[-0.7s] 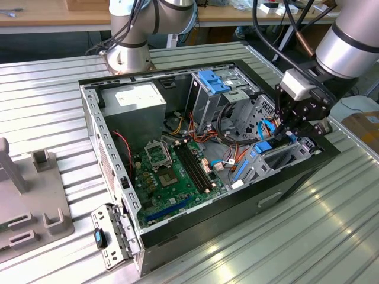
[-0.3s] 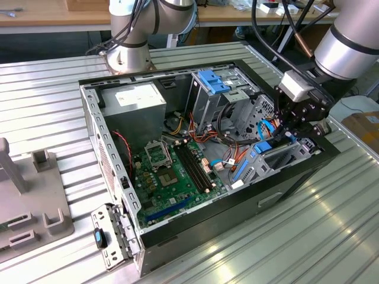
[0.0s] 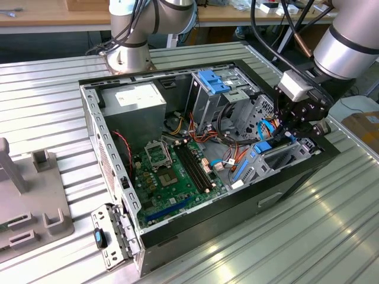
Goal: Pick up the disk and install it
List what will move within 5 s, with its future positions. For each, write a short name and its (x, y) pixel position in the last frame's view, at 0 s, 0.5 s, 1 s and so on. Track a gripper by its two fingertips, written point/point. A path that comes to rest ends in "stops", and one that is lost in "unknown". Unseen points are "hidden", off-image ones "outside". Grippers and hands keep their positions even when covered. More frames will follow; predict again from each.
gripper: (279, 136)/(281, 138) (279, 136)/(281, 138) (279, 136)/(281, 138) (279, 136)/(281, 138) (277, 138)/(279, 140) (277, 139)/(279, 141) (275, 137)/(280, 143) (281, 129)/(287, 135) (287, 121)/(293, 127) (295, 110)/(301, 117) (296, 108)/(303, 115)

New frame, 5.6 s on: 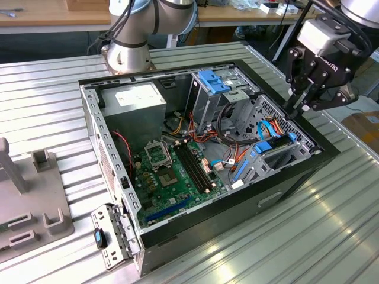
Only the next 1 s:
gripper: (291, 107)/(298, 114) (285, 104)/(292, 110) (283, 102)/(290, 108)

